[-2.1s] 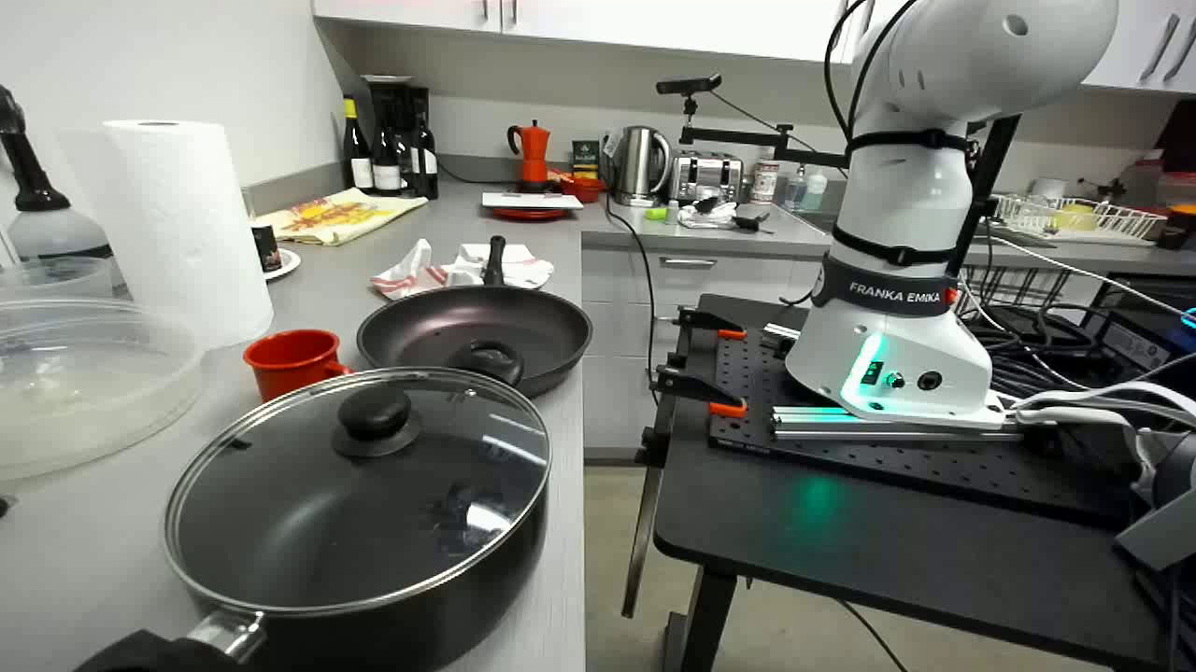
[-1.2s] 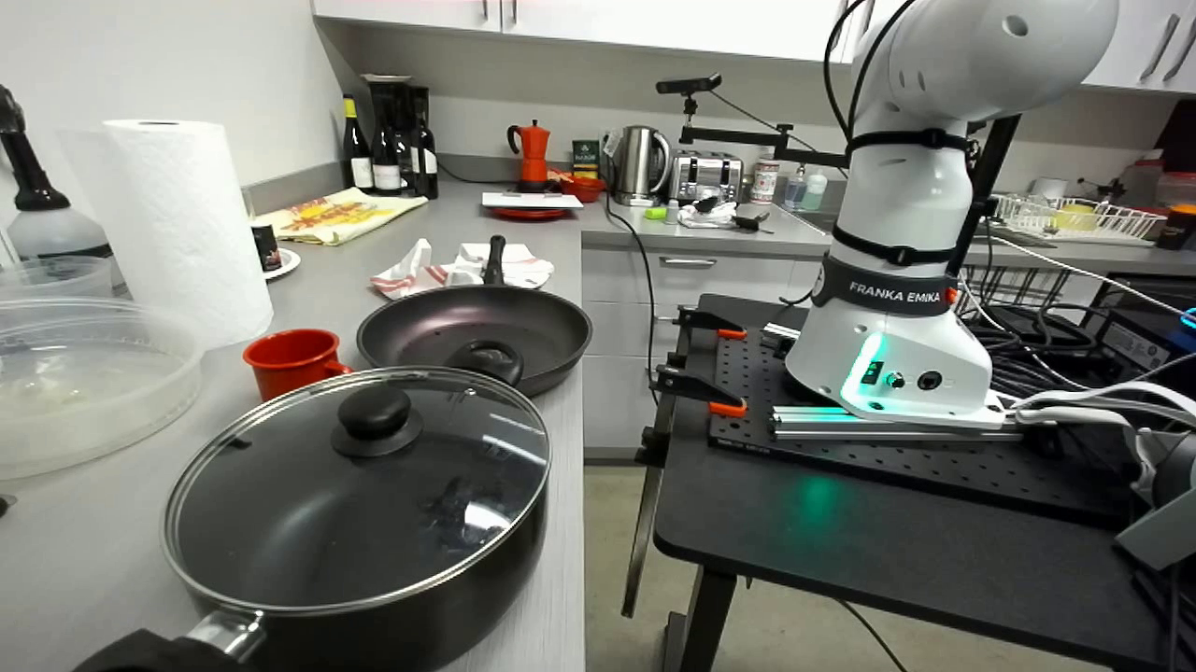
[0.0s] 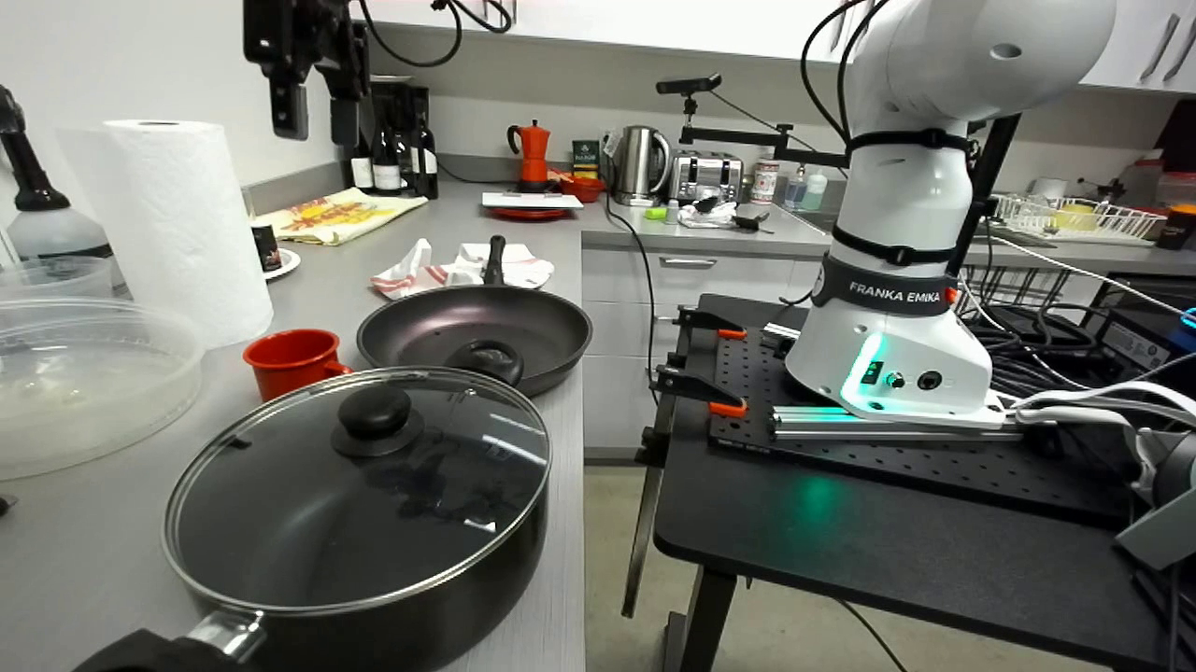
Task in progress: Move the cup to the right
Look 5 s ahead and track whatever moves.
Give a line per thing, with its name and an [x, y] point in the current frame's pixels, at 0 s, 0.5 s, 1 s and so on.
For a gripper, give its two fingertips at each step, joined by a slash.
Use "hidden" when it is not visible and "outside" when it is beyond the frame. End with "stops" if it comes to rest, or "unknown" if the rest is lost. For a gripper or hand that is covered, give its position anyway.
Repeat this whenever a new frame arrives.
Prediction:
red cup: [295, 366] [295, 366] [295, 366] [295, 366] [295, 366] [295, 366] [293, 366] [279, 371] [268, 373] [261, 366] [255, 332]
gripper: [344, 146]/[295, 143] [341, 235]/[289, 244] [343, 286]/[289, 302] [351, 316]/[293, 336] [356, 337]/[297, 359] [356, 351]/[296, 375] [357, 363]/[298, 388] [344, 376]/[307, 392] [323, 384]/[313, 388] [321, 382]/[311, 387] [305, 348]/[296, 352]

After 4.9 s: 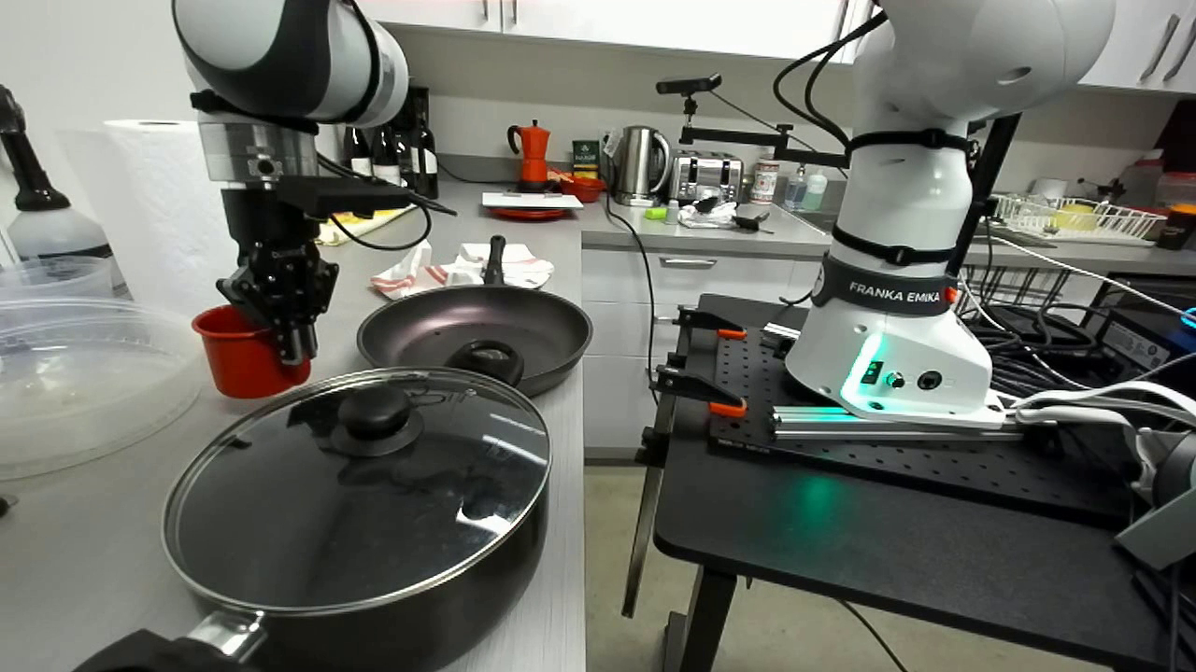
red cup: [250, 349] [266, 283] [322, 217] [407, 187] [452, 181] [463, 183] [488, 212] [523, 241] [557, 258] stops
gripper: [308, 361]/[299, 365] [318, 301]/[309, 305] [368, 226]/[361, 228] [449, 200]/[442, 201] [488, 197]/[480, 196] [477, 191]/[468, 189] [501, 221]/[491, 219] [535, 252]/[525, 250] [563, 264]/[554, 262] stops

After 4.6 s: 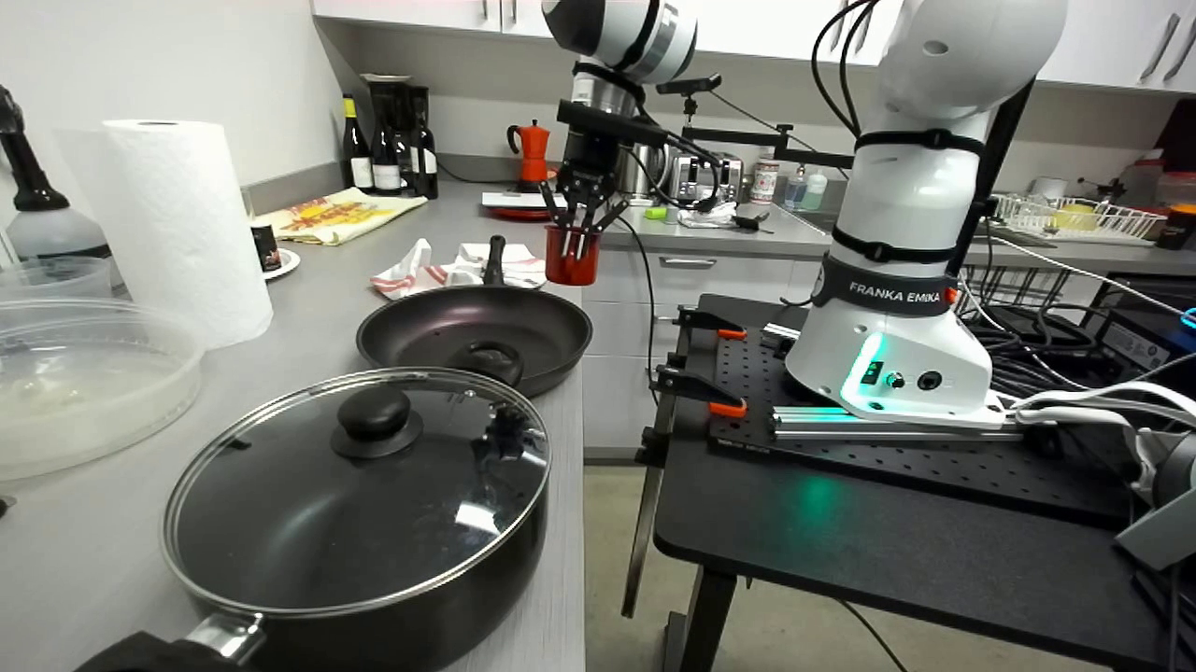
red cup: [572, 256] [562, 257] [553, 259] [548, 267] [549, 280] stops
gripper: [575, 260]/[566, 259] [570, 260]/[562, 259] [558, 263]/[550, 262] [548, 276]/[540, 275] [554, 288]/[546, 287] [555, 294]/[547, 293] [555, 293]/[547, 293] [558, 295]/[550, 294] [560, 294]/[552, 294] [569, 291]/[538, 288] [577, 285]/[527, 280]

